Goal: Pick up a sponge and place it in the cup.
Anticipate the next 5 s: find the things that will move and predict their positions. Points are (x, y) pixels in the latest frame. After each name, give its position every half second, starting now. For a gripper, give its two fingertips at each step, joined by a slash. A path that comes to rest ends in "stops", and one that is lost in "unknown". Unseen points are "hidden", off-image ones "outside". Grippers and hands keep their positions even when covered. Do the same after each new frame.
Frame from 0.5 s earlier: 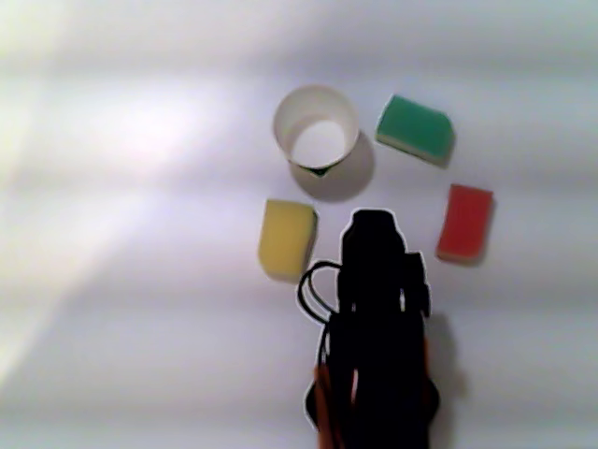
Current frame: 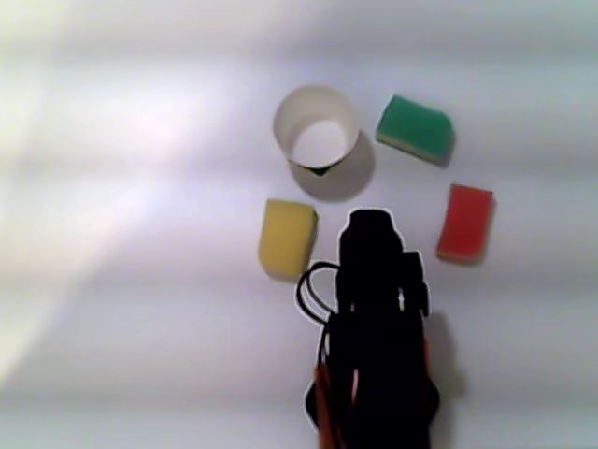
black robot gripper: (370, 222)/(371, 230) (370, 222)/(371, 230) (371, 222)/(372, 230) (376, 220)/(376, 229) (385, 219)/(385, 228) (400, 211)/(409, 223) (420, 199)/(442, 217) (433, 192)/(469, 213) (437, 194)/(486, 211) (436, 202)/(485, 218) (435, 212)/(474, 223)

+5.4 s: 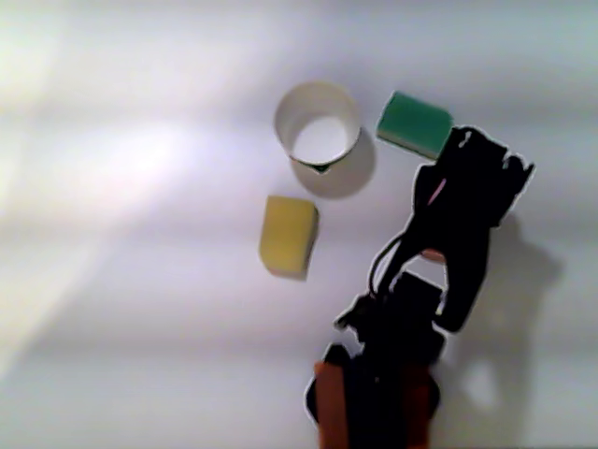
red sponge: (446, 222) (401, 189) (357, 155) (322, 119) (311, 111) (315, 124) (318, 134) stops
black robot gripper: (432, 212)/(462, 223) (389, 179)/(414, 196) (347, 144)/(368, 167) (314, 105)/(331, 132) (304, 83)/(320, 120) (312, 73)/(326, 122) (323, 71)/(335, 130) (348, 100)/(355, 157) (373, 130)/(375, 184) (395, 168)/(393, 211) (389, 207)/(388, 224)

